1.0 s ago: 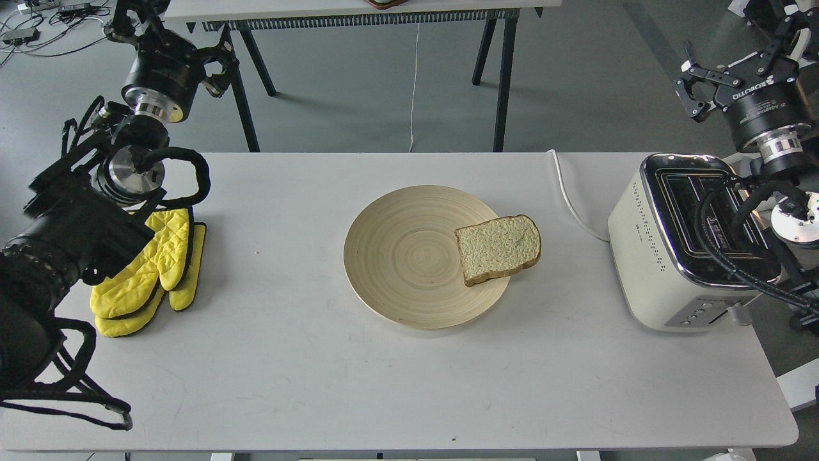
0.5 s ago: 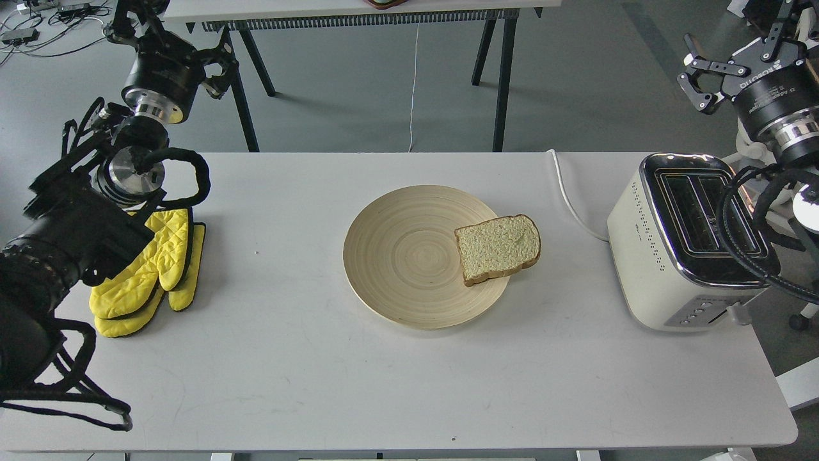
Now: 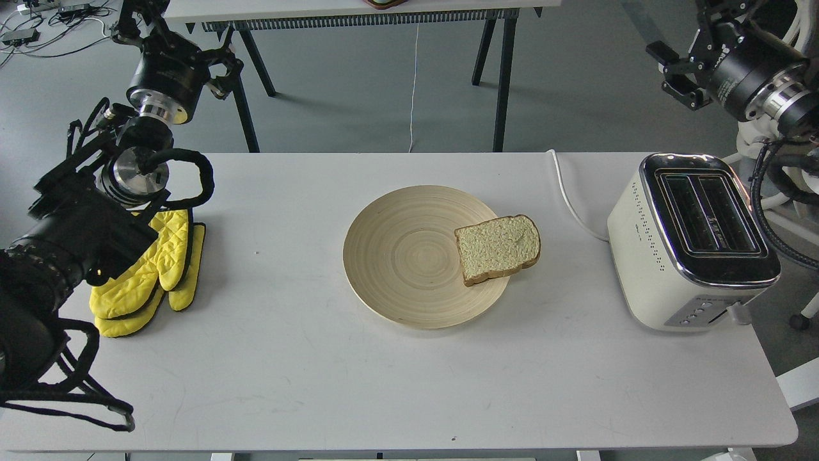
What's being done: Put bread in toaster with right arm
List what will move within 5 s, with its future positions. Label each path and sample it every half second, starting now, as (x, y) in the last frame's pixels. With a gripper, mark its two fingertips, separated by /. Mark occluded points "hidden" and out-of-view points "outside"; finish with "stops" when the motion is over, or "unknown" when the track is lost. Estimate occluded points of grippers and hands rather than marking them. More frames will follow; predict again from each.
slice of bread: (498, 248) (498, 248) (498, 248) (491, 250) (496, 242) (542, 132) (691, 126) (752, 178) (740, 181) (736, 182) (731, 183)
robot's right gripper: outside/(647, 50) (530, 144)/(555, 168) (518, 210)/(548, 223) (511, 237)/(525, 243) (525, 238)/(526, 238) (569, 119)/(569, 119) (742, 107)/(743, 107) (793, 159)/(793, 159) (775, 158)/(776, 158) (769, 159)/(770, 159) (766, 161)/(766, 161)

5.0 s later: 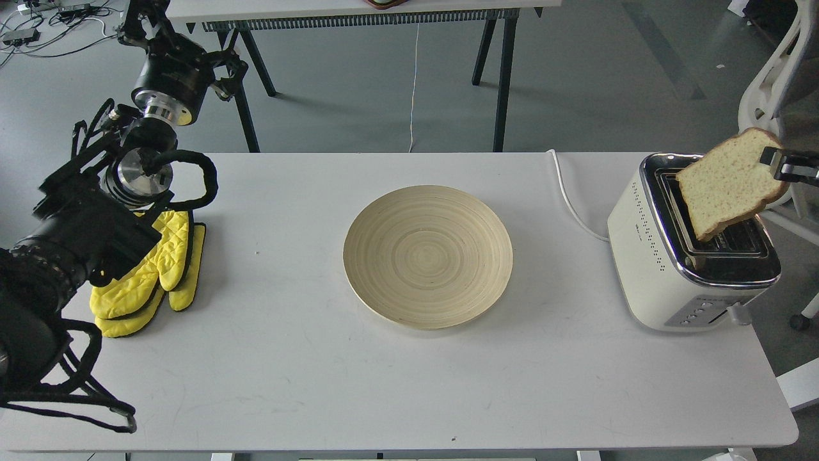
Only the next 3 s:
slice of bread: (731, 183) (722, 188) (727, 187) (734, 183) (733, 189) (709, 200) (687, 210)
robot's right gripper: (766, 161)/(766, 162) (761, 175)/(762, 175) (766, 168)/(768, 168) (770, 163)/(771, 163) (761, 169)/(779, 171) (735, 158)/(794, 164) (726, 0)/(729, 61)

